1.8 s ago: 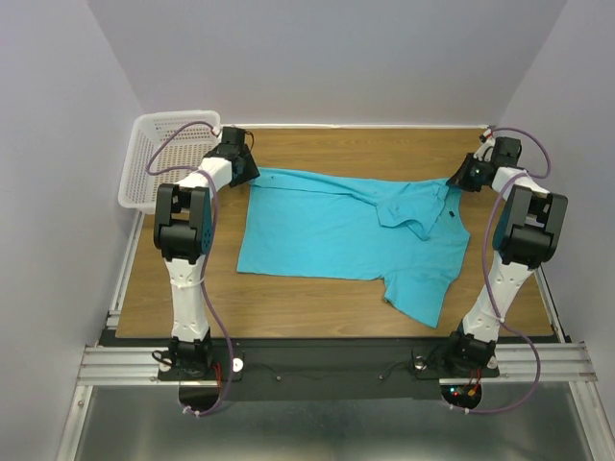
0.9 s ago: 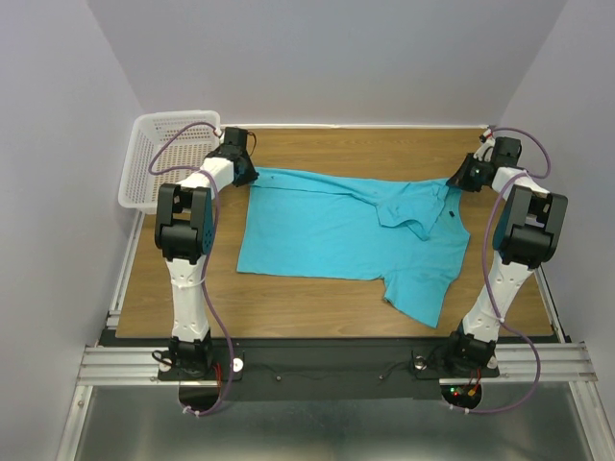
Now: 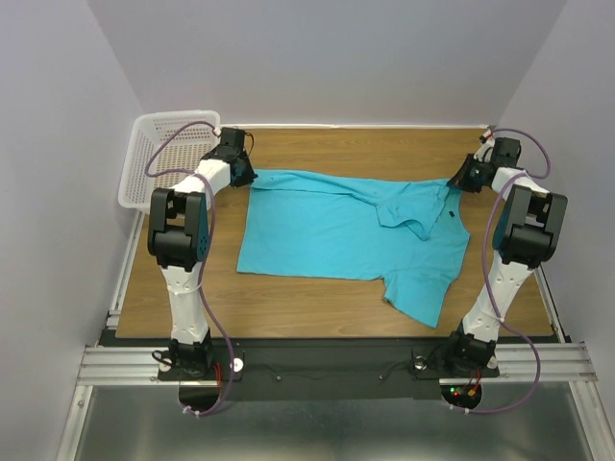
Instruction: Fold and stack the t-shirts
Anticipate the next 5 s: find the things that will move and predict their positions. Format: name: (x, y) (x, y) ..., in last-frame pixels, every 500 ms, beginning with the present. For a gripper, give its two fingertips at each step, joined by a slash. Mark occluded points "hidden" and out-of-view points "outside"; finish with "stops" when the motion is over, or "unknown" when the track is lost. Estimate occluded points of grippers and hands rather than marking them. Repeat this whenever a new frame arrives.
left gripper: (254, 179)/(258, 176) (249, 180)/(252, 177) (245, 192)/(258, 186) (244, 167)/(258, 161) (252, 174)/(267, 168) (238, 177)/(252, 171) (227, 182)/(240, 176) (226, 192)/(237, 186) stops
right gripper: (447, 183)/(451, 186) (447, 183)/(451, 186) (445, 179)/(458, 185) (445, 179)/(460, 186) (408, 226)/(430, 228) (393, 224)/(411, 228) (380, 222)/(396, 227) (379, 222)/(394, 227) (380, 222)/(392, 226) (382, 223)/(390, 225) (381, 222)/(387, 224)

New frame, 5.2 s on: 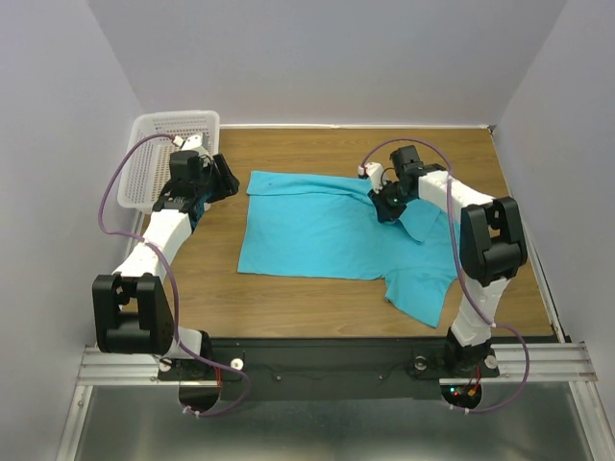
left gripper: (228, 195)/(239, 188) (228, 195)/(239, 188) (228, 195)/(239, 188) (230, 195)/(241, 188) (233, 196)/(244, 187) (237, 195)/(247, 187) (248, 181)/(260, 174) (264, 180)/(275, 174) (264, 175)/(272, 170) (261, 175)/(274, 169) (259, 179)/(272, 173)
right gripper: (380, 220)/(384, 222) (379, 218)/(387, 220) (385, 212)/(399, 214) (417, 197)/(432, 200) (433, 191)/(447, 194) (440, 189)/(447, 192) (443, 189)/(446, 191) (445, 187)/(448, 190) (450, 182)/(456, 186) (447, 178)/(461, 185) (443, 186)/(458, 192)

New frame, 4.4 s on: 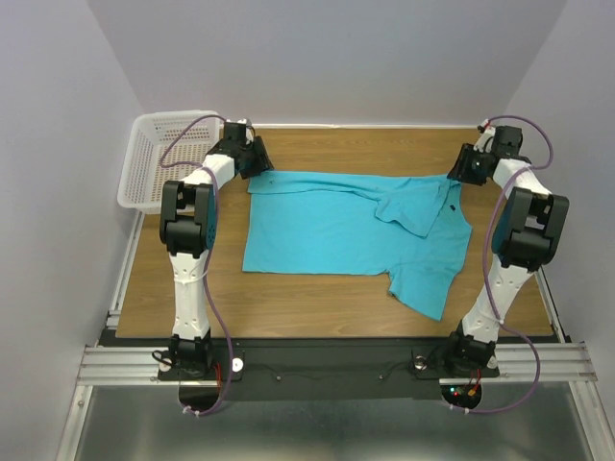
left gripper: (261, 174)/(274, 168) (259, 178)/(273, 172) (257, 183)/(271, 176) (257, 186)/(271, 179) (257, 189)/(271, 182) stops
right gripper: (448, 177)/(461, 183) (444, 184)/(458, 190) (441, 192)/(456, 197) (439, 195)/(454, 200) (439, 196)/(454, 201) (438, 197)/(453, 201) (441, 197)/(453, 202) (446, 198)/(454, 202) (449, 200)/(454, 204) (445, 205)/(452, 209) (441, 209)/(450, 214)

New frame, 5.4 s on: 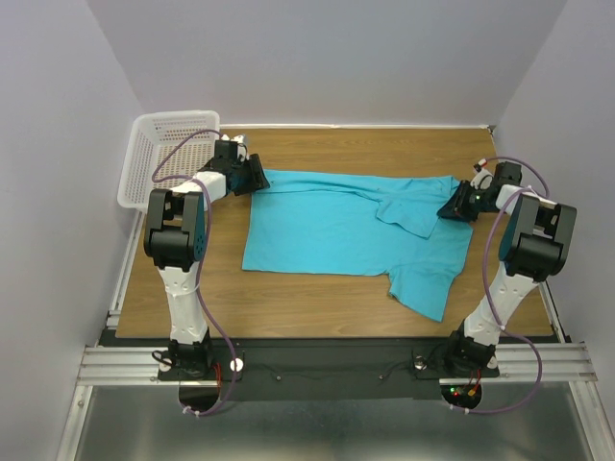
right gripper: (437, 213)/(449, 218) (441, 213)/(452, 218) (444, 212)/(456, 219) (409, 206)/(426, 209) (374, 202)/(388, 203) (364, 201)/(377, 201) (355, 197)/(367, 198) (351, 195)/(363, 196) (351, 194)/(362, 195) (353, 193)/(359, 194) (356, 194)/(360, 195)

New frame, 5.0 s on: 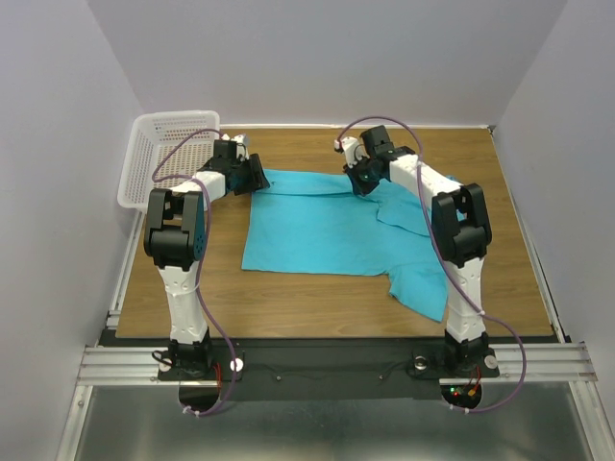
left gripper: (257, 191)/(270, 186) (257, 191)/(270, 186) (257, 191)/(270, 186) (257, 191)/(270, 186) (257, 191)/(270, 186) (257, 191)/(270, 186) (257, 191)/(270, 186) (257, 189)/(272, 184) (249, 184)/(268, 178) (236, 214)/(254, 200) (240, 263)/(258, 250)
right gripper: (356, 194)/(360, 195) (353, 203)/(365, 204) (434, 193)/(448, 196) (446, 190)/(461, 194) (445, 187)/(457, 190) (446, 183)/(454, 186) (448, 177)/(452, 180) (453, 172)/(462, 176) (452, 187)/(470, 194) (444, 243)/(460, 261) (439, 276)/(453, 298)

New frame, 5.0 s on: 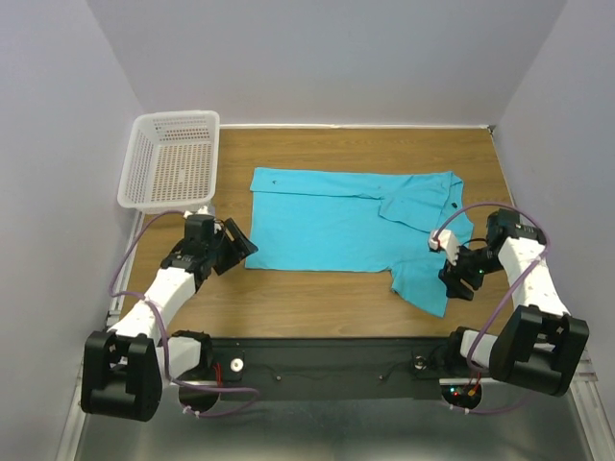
left gripper: (240, 263)/(258, 250) (245, 269)/(257, 260) (246, 264)/(252, 258) (248, 263)/(250, 259) (249, 266)/(252, 263) stops
right gripper: (439, 276)/(453, 298) (438, 272)/(451, 295) (440, 279)/(452, 300) (437, 295)/(449, 314) (426, 303)/(442, 319) (413, 305)/(438, 319) (400, 307)/(435, 320) (394, 305)/(434, 320) (392, 300)/(432, 319) (404, 300)/(427, 311) (410, 296)/(425, 304)

